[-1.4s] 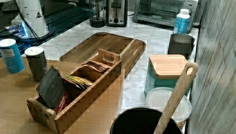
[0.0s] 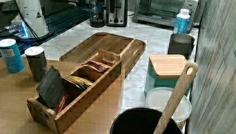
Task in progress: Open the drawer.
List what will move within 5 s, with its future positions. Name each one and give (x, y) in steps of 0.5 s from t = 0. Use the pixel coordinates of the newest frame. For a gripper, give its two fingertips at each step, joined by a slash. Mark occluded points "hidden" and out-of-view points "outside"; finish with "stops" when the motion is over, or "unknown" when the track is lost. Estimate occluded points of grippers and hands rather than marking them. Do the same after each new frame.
wooden drawer: hidden hidden hidden hidden hidden hidden hidden (68, 72) (72, 66) (76, 58) (79, 55)
black robot gripper: (92, 17)/(101, 12) (90, 30)/(101, 24) (86, 42)/(98, 36) (79, 53)/(93, 48) (72, 64)/(87, 59) (72, 64)/(85, 59) (72, 65)/(83, 59) (73, 62)/(85, 57) (79, 54)/(90, 50) (84, 45)/(95, 42) (86, 42)/(98, 39)

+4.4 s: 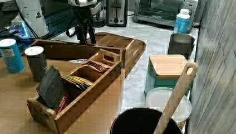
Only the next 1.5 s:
wooden drawer: (76, 59) (79, 55) (80, 54) (81, 53)
black robot gripper: (84, 46)/(94, 43) (86, 42)/(98, 39) (87, 41)/(98, 38) (88, 41)/(99, 38)

